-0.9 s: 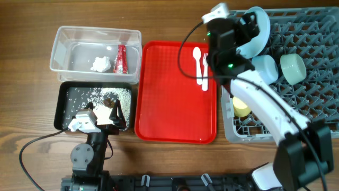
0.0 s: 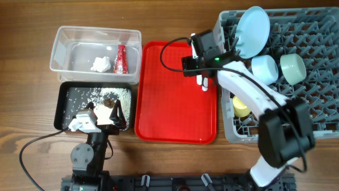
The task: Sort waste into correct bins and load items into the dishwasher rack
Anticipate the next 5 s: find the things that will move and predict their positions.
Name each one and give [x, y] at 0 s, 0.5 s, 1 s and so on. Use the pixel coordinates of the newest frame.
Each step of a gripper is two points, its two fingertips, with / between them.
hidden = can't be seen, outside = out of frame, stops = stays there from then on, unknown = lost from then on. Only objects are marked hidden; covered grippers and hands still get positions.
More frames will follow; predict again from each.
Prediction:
robot's right gripper: [185, 65]/[203, 62] [192, 68]/[199, 67] [195, 61]/[198, 61] [233, 50]/[236, 49] [191, 64]/[203, 62] [200, 73]/[211, 74] [202, 76]/[202, 76] [232, 46]/[233, 46] [226, 47]/[238, 46] [213, 83]/[243, 67] [236, 93]/[272, 80]

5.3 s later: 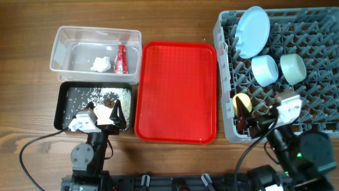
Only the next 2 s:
robot's right gripper: [237, 94]/[272, 85] [230, 100]/[259, 94] stops

